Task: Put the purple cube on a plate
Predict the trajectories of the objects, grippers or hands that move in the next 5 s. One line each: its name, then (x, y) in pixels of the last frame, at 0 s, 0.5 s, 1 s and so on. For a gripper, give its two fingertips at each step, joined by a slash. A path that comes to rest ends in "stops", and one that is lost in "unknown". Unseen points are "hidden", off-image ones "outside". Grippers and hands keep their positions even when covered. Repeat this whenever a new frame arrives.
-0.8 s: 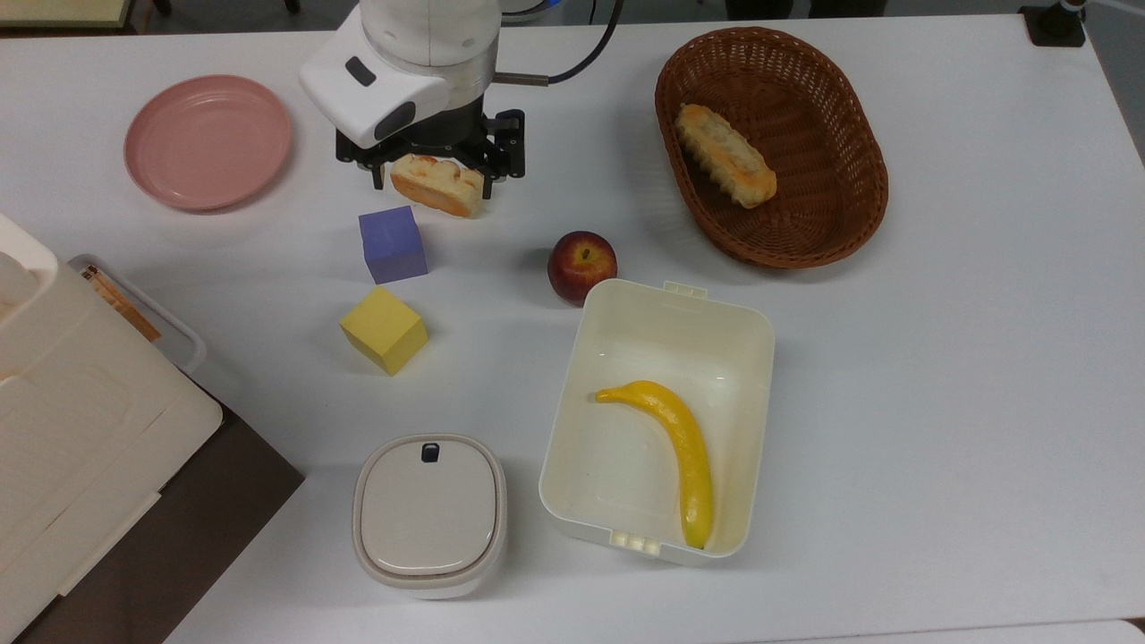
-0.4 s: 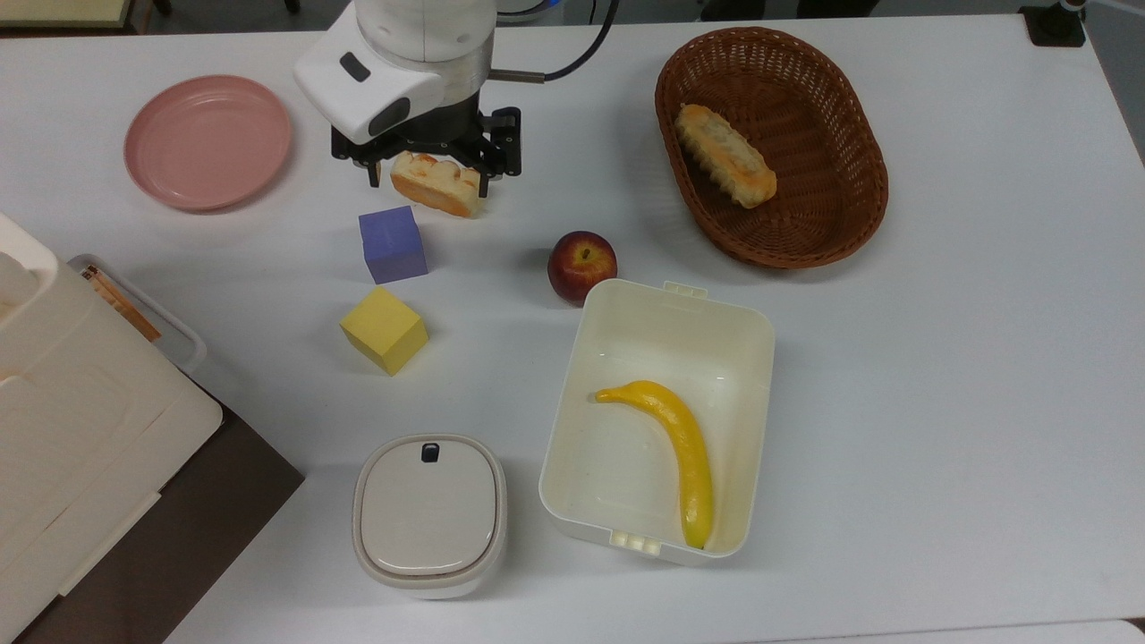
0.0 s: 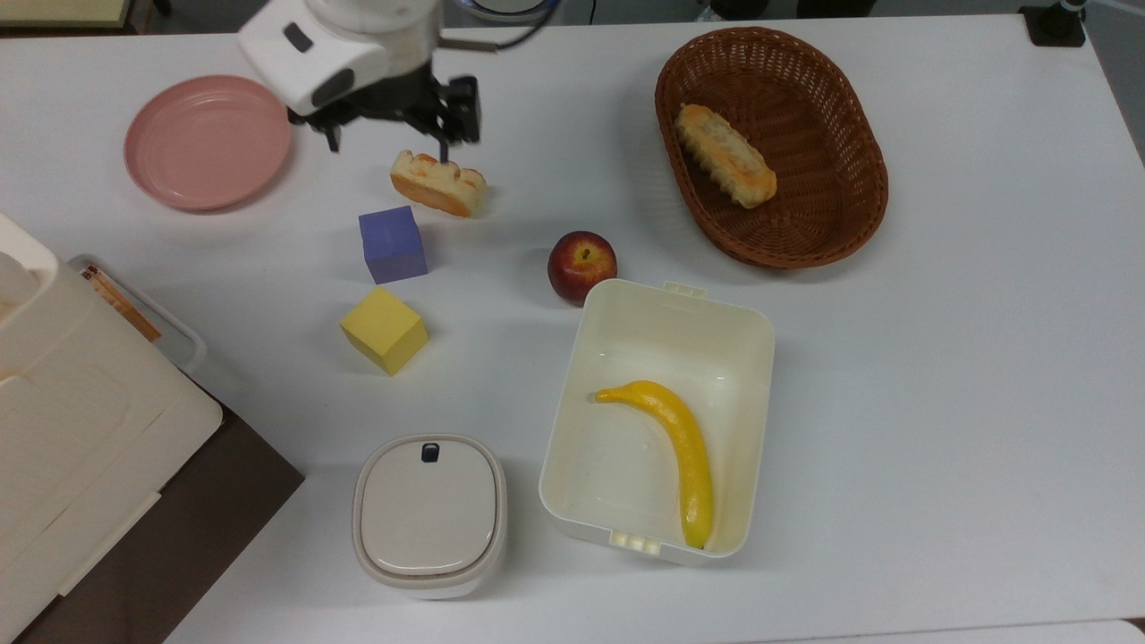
purple cube: (394, 243) (394, 243) (394, 243) (394, 243) (395, 244) (396, 245) (403, 240) (347, 176) (254, 118) (198, 113) (178, 141)
gripper: (340, 142)/(439, 153) (297, 114)/(390, 120) (301, 163)/(386, 162) (319, 219)/(397, 215) (350, 226)/(427, 219) (365, 234)/(440, 225) (374, 244)/(433, 238) (338, 187)/(388, 186) (219, 112)/(271, 114) (158, 95)/(207, 96) (136, 126)/(211, 126)

